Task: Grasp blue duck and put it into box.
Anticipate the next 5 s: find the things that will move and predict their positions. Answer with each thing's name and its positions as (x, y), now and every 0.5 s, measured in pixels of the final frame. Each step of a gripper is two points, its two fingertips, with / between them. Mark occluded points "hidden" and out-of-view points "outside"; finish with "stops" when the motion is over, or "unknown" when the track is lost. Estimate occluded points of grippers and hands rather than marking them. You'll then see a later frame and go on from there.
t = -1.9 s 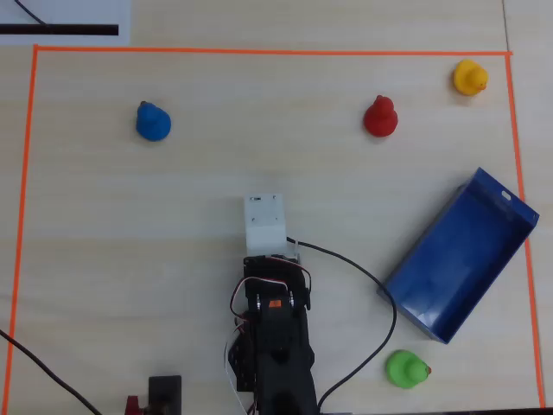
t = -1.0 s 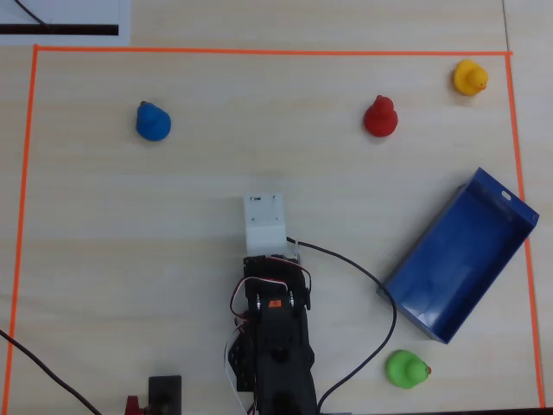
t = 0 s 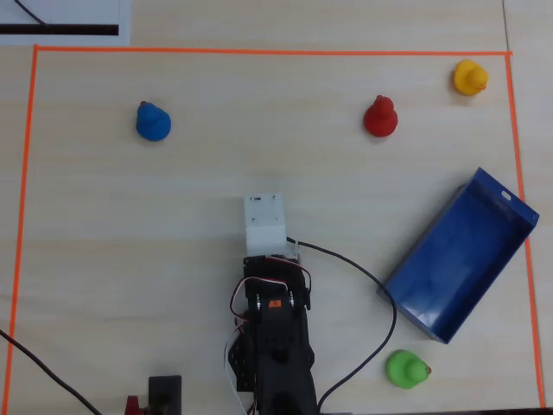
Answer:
gripper: (270, 261)/(269, 261) (270, 261)/(269, 261) (270, 261)/(269, 261) (270, 261)/(269, 261) (276, 260)/(272, 260) (249, 181)/(237, 182) (185, 133)/(153, 139) (160, 131)/(128, 137) (176, 130)/(141, 134) (181, 131)/(143, 135) (176, 121)/(134, 125)

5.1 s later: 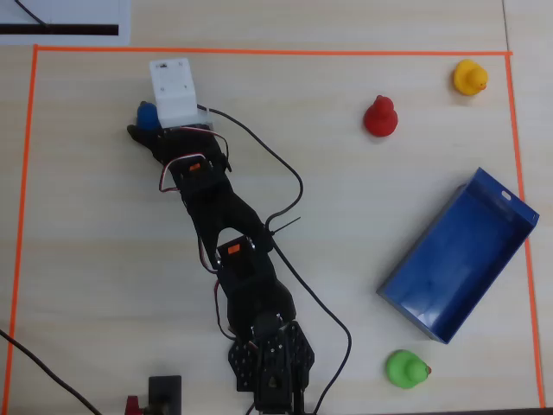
blue rubber duck: (153, 122) (149, 121) hidden hidden hidden hidden hidden hidden (423, 276) stops
gripper: (176, 119)/(133, 122) (167, 115)/(130, 118) (153, 108)/(144, 110) (217, 71)/(210, 70) (416, 173)/(411, 168) (468, 260)/(464, 254) (444, 271)/(439, 264) (454, 268)/(446, 256) (296, 183)/(296, 183) (273, 259)/(273, 259) (273, 261)/(272, 261)

